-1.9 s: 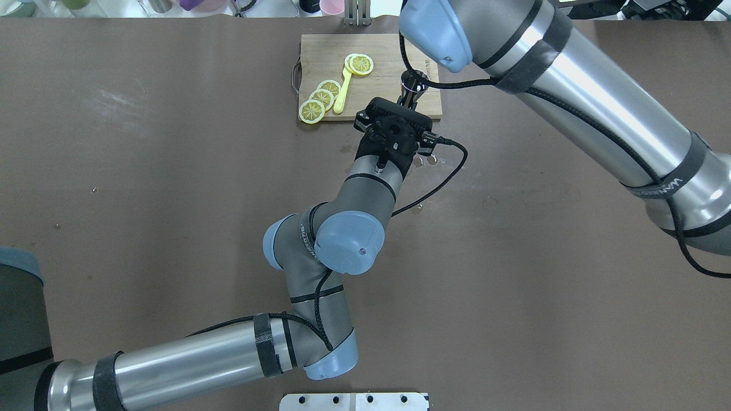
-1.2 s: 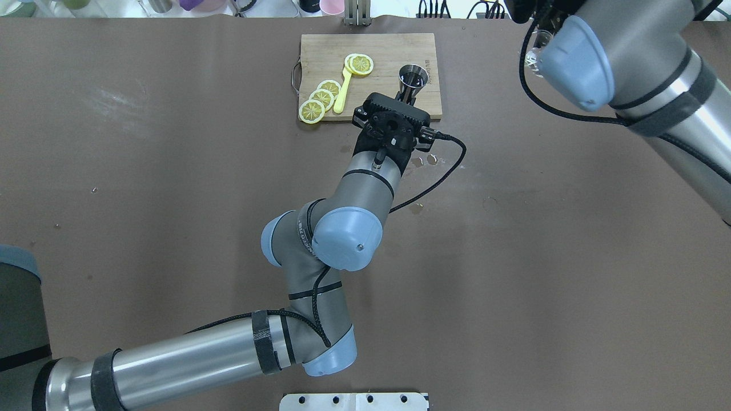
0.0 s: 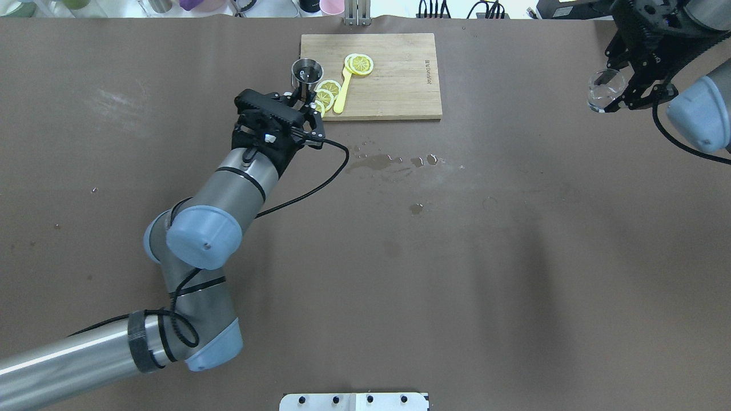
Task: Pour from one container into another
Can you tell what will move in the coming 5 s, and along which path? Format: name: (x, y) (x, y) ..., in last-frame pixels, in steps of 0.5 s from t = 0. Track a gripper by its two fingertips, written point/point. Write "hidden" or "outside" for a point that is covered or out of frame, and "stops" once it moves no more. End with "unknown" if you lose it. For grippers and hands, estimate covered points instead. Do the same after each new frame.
steel jigger: (310, 90) (226, 91) (143, 120) (98, 147) (78, 162) (78, 170) (80, 178) (90, 187) (107, 195) (118, 198) (122, 199)
small clear glass cup: (607, 91) (629, 108) (641, 126) (652, 144) (652, 151) (626, 136) (608, 131) (597, 135) (588, 137) (584, 138) (583, 140)
robot's left gripper: (303, 88)/(313, 93) (220, 89)/(231, 94) (142, 118)/(152, 122) (94, 147)/(105, 150) (79, 160)/(89, 162) (79, 170)/(90, 172) (82, 176)/(92, 177) (92, 187)/(103, 187) (108, 193)/(119, 193) (118, 195)/(128, 195) (122, 196)/(132, 196)
robot's right gripper: (606, 110)/(596, 87) (631, 126)/(622, 104) (639, 142)/(629, 121) (651, 163)/(641, 142) (648, 165)/(640, 144) (620, 146)/(613, 126) (602, 145)/(595, 126) (596, 147)/(591, 127) (589, 146)/(586, 126) (583, 146)/(583, 127) (579, 149)/(580, 129)

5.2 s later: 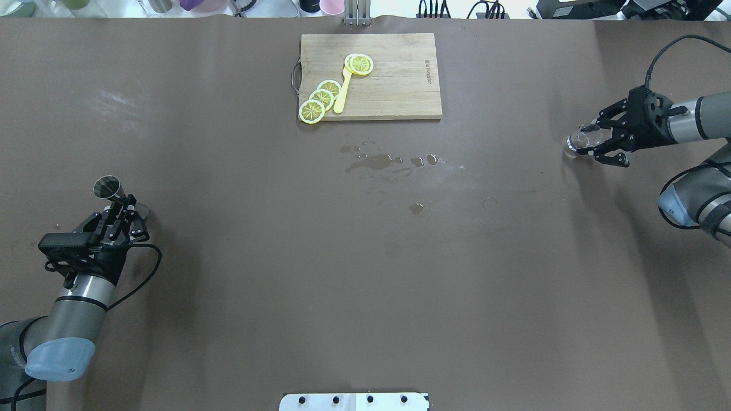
robot's left gripper: (122, 197)/(132, 197) (123, 198)/(133, 198) (123, 202)/(142, 201) (113, 206)/(150, 204) (90, 206)/(136, 204) (62, 200)/(112, 198) (43, 188)/(96, 186) (19, 148)/(73, 149) outside/(25, 133) outside outside
robot's right gripper: (578, 151)/(580, 131) (579, 155)/(581, 136) (575, 157)/(578, 139) (575, 163)/(579, 135) (575, 165)/(580, 129) (568, 159)/(573, 123) (557, 129)/(567, 94) (574, 63)/(598, 32) (609, 35)/(644, 11) (655, 51)/(696, 33) (689, 81)/outside

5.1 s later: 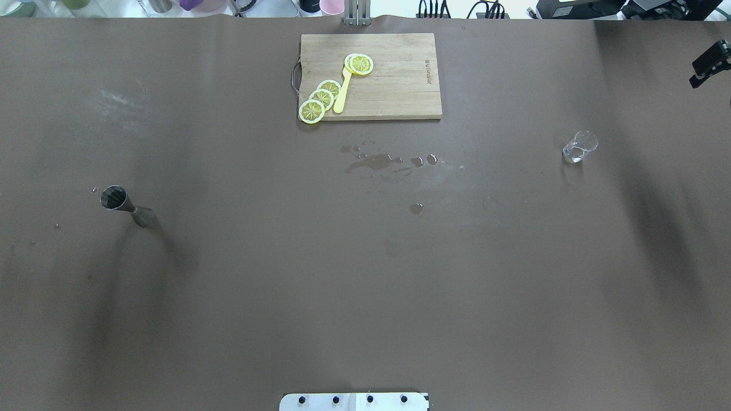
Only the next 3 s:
robot's right gripper: (694, 85)/outside (724, 115)/outside outside outside stops

